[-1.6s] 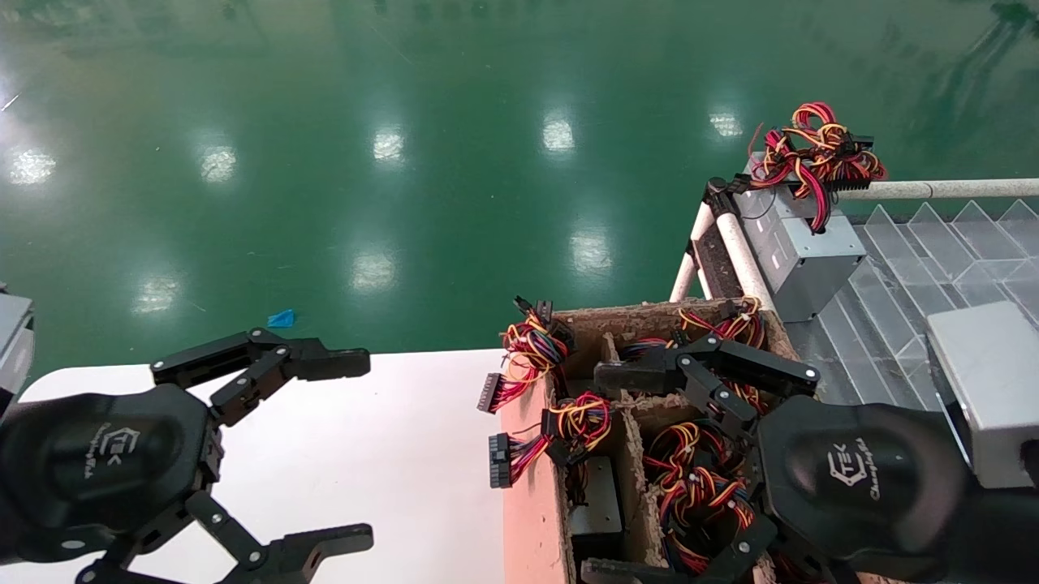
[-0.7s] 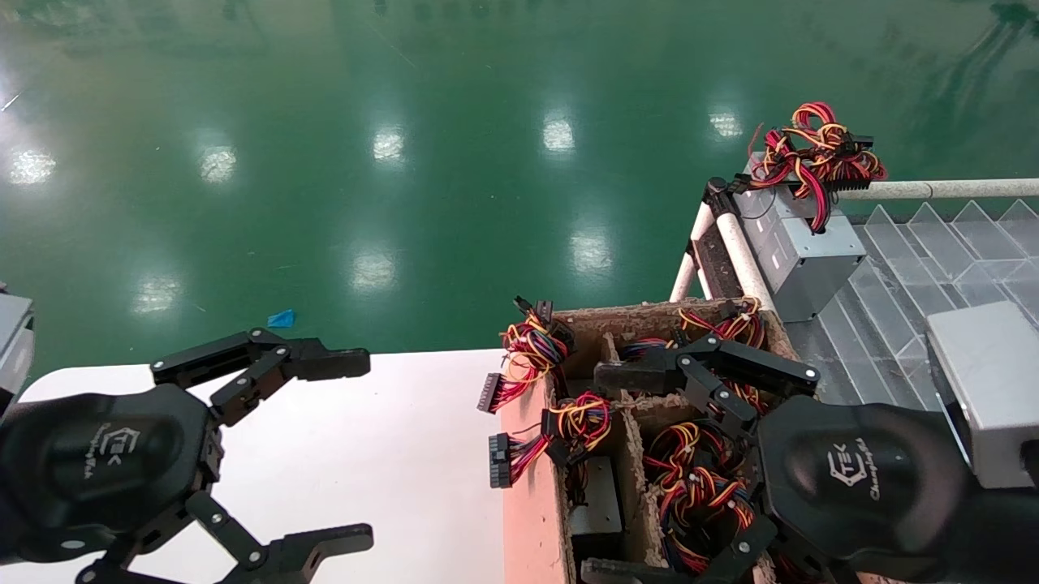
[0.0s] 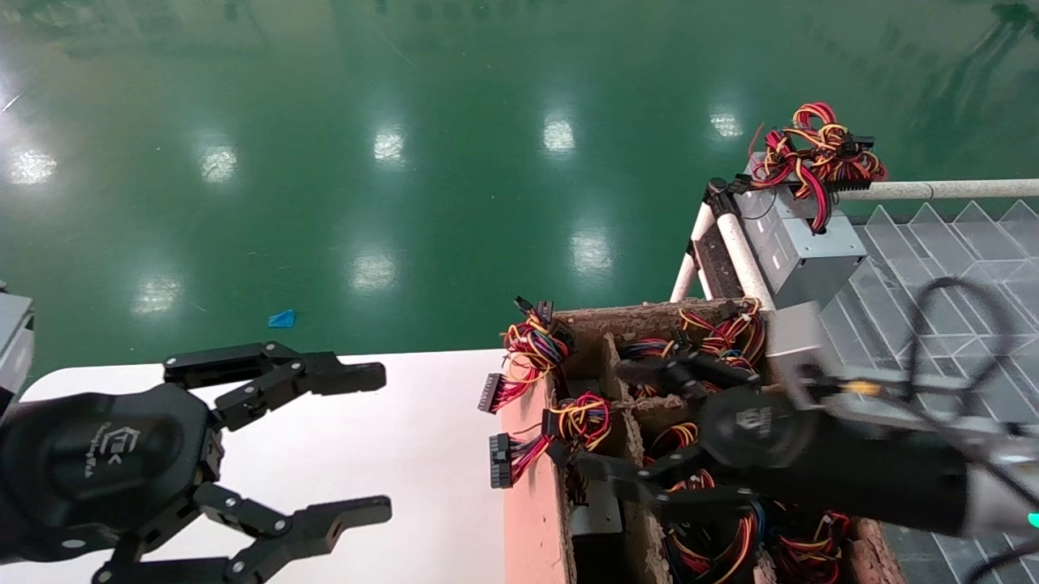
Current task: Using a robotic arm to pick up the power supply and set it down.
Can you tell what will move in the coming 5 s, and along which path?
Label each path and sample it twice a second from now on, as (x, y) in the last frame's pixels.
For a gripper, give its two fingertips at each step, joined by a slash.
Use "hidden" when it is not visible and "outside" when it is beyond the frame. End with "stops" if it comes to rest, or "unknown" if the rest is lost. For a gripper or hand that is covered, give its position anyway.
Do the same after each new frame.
gray power supply with colored cables: (596, 513) (596, 511) (596, 510) (608, 485) (670, 363) (732, 240) (869, 210) (977, 225) (963, 216) (950, 208) (904, 206)
robot's left gripper: (378, 519)/(379, 380) (395, 479)/(394, 408) (400, 451)/(400, 432) stops
robot's right gripper: (588, 474)/(610, 397) (565, 485)/(587, 421) (561, 486)/(577, 441) (558, 469)/(565, 449) (599, 385)/(602, 365) (741, 154)/(746, 132) (988, 2)/outside outside outside (1023, 56)/(1037, 47) (967, 57)/(981, 48)

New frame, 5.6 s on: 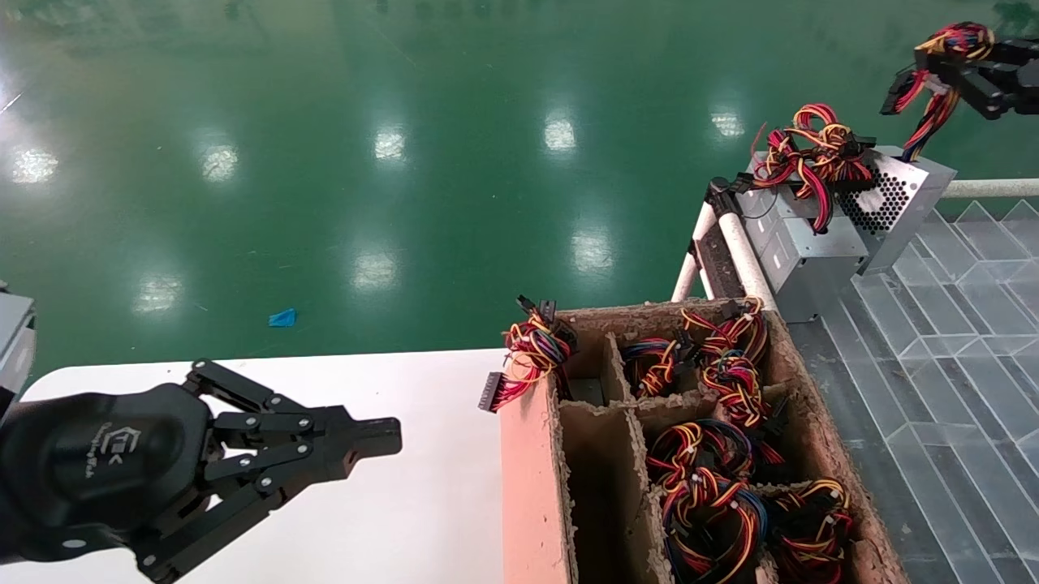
gray power supply with colored cables: (890, 209) (909, 196) (877, 203) (871, 208) (867, 203) (868, 202) (878, 211) (883, 256) (870, 229) (855, 217) (851, 219)
robot's right gripper: (941, 62)/(955, 54) (914, 68)/(927, 60) (832, 85)/(844, 78) (836, 87)/(847, 80) (831, 70)/(842, 64) (842, 74)/(853, 68) (865, 91)/(875, 85) (898, 115)/(909, 110) (891, 94)/(902, 90) (861, 114)/(872, 110) (861, 107)/(878, 100)

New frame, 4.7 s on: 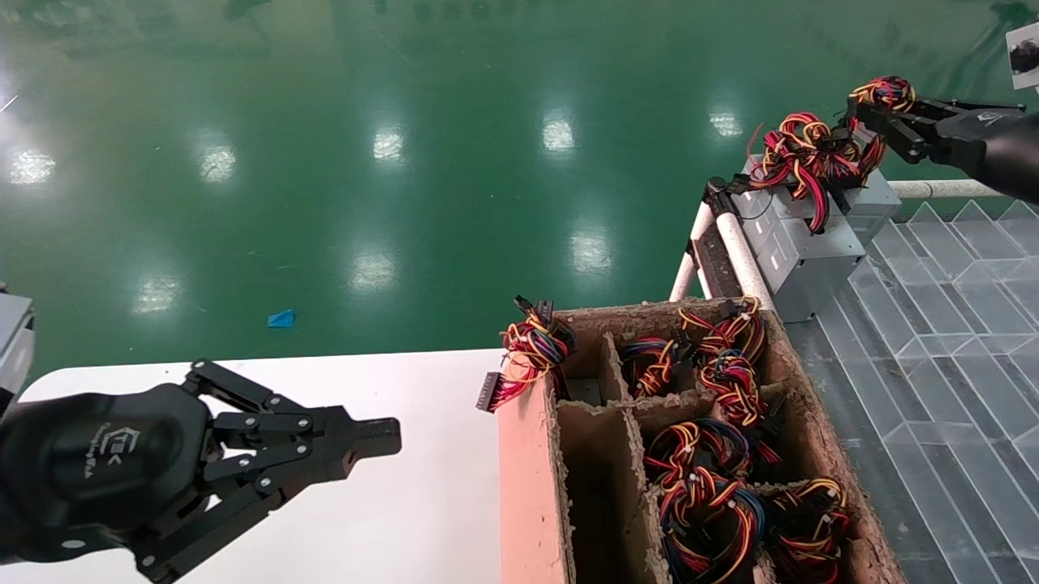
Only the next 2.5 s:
robot's left gripper: (400, 446)/(400, 437) (400, 446)/(400, 437) (400, 445)/(400, 437) (400, 445)/(400, 437) (399, 455)/(399, 428) (392, 488)/(392, 401)
robot's right gripper: (857, 115)/(868, 110) (862, 97)/(886, 86) (831, 61)/(879, 28) (775, 95)/(832, 45) (713, 166)/(760, 106) (652, 292)/(683, 211)

